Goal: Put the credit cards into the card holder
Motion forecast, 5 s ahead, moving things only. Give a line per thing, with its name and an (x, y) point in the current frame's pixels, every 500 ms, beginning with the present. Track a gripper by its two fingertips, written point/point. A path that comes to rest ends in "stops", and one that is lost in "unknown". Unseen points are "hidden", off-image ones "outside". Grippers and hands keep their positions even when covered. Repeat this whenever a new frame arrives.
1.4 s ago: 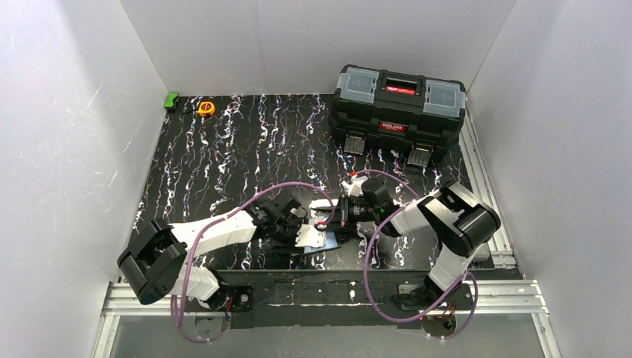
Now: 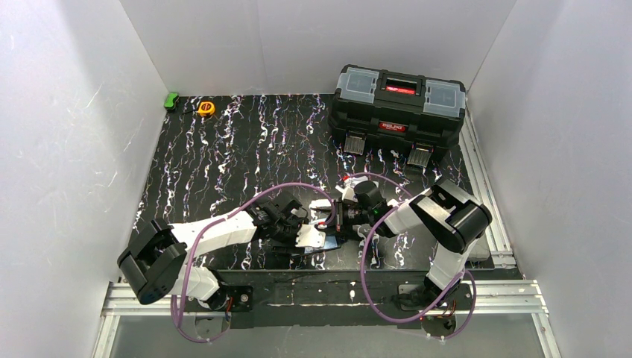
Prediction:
left gripper: (308, 247)/(311, 240) (308, 246)/(311, 240) (309, 245)/(311, 239) (307, 245)/(309, 239) (303, 244)/(305, 239) (300, 246)/(302, 241) (296, 251)/(298, 245) stops
right gripper: (320, 228)/(322, 225) (321, 231)/(321, 226) (323, 234)/(320, 227) (323, 236)/(319, 230) (318, 239)/(314, 233) (314, 241)/(311, 236) stops

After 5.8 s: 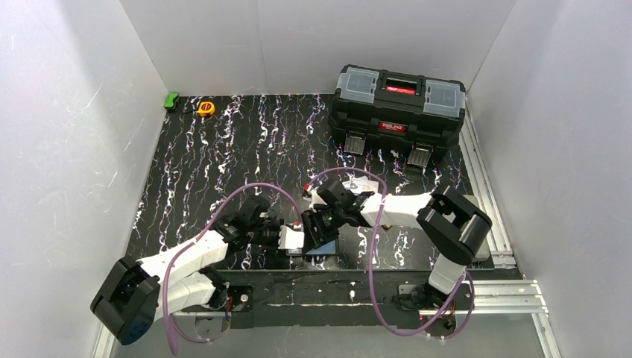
gold credit card: (387, 217) (387, 217) (387, 217) (387, 216) (389, 215) (390, 213) (390, 213) (389, 213) (381, 217) (366, 223) (364, 223)
orange card stack: (387, 218) (387, 218) (387, 218) (387, 217) (389, 216) (390, 214) (390, 214) (389, 214) (381, 218) (366, 225) (364, 224)
left gripper: (295, 249)/(297, 243) (295, 249)/(297, 243) (294, 244)/(296, 237) (297, 234)/(299, 225) (312, 213)/(317, 200) (319, 209)/(323, 196) (316, 216)/(320, 202) (312, 223)/(317, 208) stops
right gripper: (308, 249)/(304, 244) (308, 248)/(304, 243) (319, 237)/(314, 233) (340, 226)/(334, 220) (388, 218)/(375, 205) (412, 205)/(400, 192) (408, 203)/(396, 190) (400, 206)/(386, 194) (392, 209)/(377, 197) (380, 218)/(363, 204) (385, 219)/(369, 202)

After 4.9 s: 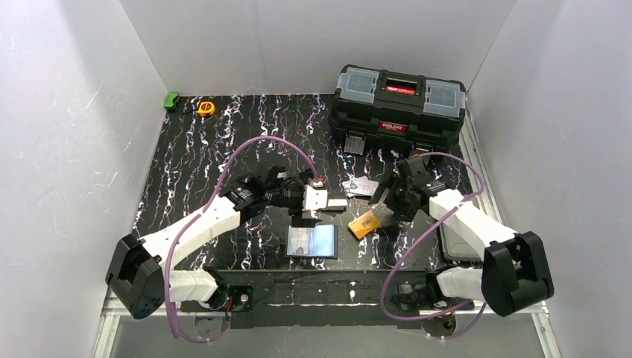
left gripper: (315, 225)/(319, 211) (315, 225)/(319, 211) (315, 225)/(319, 211) (316, 224)/(320, 211) (326, 223)/(331, 211) (337, 223)/(342, 212) (343, 228)/(349, 217) (348, 227)/(353, 216) (352, 226)/(357, 216) (355, 226)/(360, 216) (359, 226)/(364, 215)
right gripper: (386, 219)/(370, 202) (380, 220)/(363, 201) (374, 221)/(356, 201) (368, 222)/(350, 201) (368, 226)/(351, 207) (368, 229)/(353, 212) (368, 229)/(360, 212) (368, 229)/(365, 213) (370, 229)/(368, 214) stops

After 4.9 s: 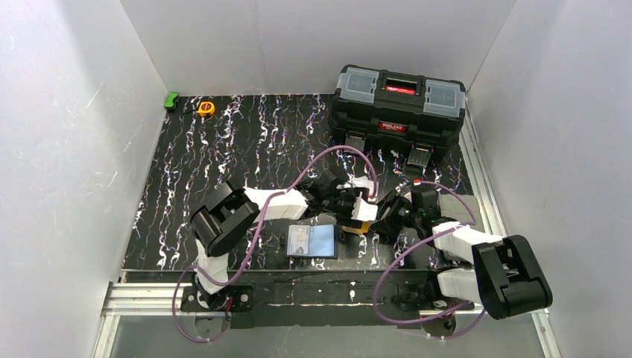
left gripper: (359, 227)/(364, 217) (356, 219)/(360, 207) (354, 215)/(357, 202) (354, 216)/(357, 203) (350, 220)/(355, 207) (351, 223)/(356, 210) (354, 224)/(359, 212) stops

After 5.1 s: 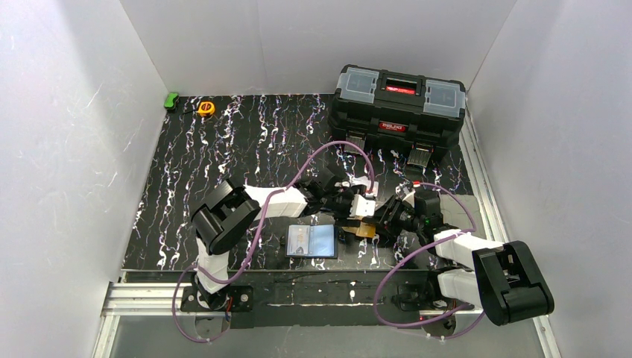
gold credit card: (365, 225) (366, 223) (366, 218) (358, 207) (350, 203) (344, 205) stops
left gripper: (358, 226)/(363, 214) (349, 213)/(354, 201) (341, 207)/(347, 194) (337, 214)/(346, 195) (336, 215)/(345, 193) (338, 207)/(340, 201) stops
right gripper: (376, 231)/(370, 220) (371, 227)/(367, 220) (365, 221)/(363, 217) (357, 211)/(356, 208) (349, 207)/(348, 204) (342, 209)/(341, 206) (343, 210)/(344, 203) (345, 206)/(347, 197) (343, 194)/(341, 190) (351, 196)/(350, 193) (350, 199)/(349, 196)

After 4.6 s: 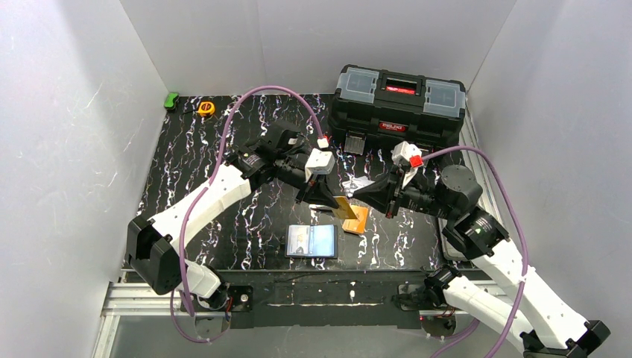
gold credit card: (344, 208) (343, 206) (343, 204) (341, 200) (339, 195) (340, 194) (343, 197) stops
left gripper: (338, 208)/(340, 205) (337, 206)/(339, 203) (337, 204)/(339, 201) (335, 210)/(338, 197) (334, 218)/(337, 192) (333, 216)/(337, 189) (332, 202)/(337, 187) (332, 194)/(337, 185) stops
right gripper: (354, 196)/(353, 193) (349, 201)/(348, 198) (343, 206)/(342, 203) (342, 203)/(341, 200) (341, 199)/(340, 196) (342, 198)/(341, 195) (345, 202)/(344, 199) stops

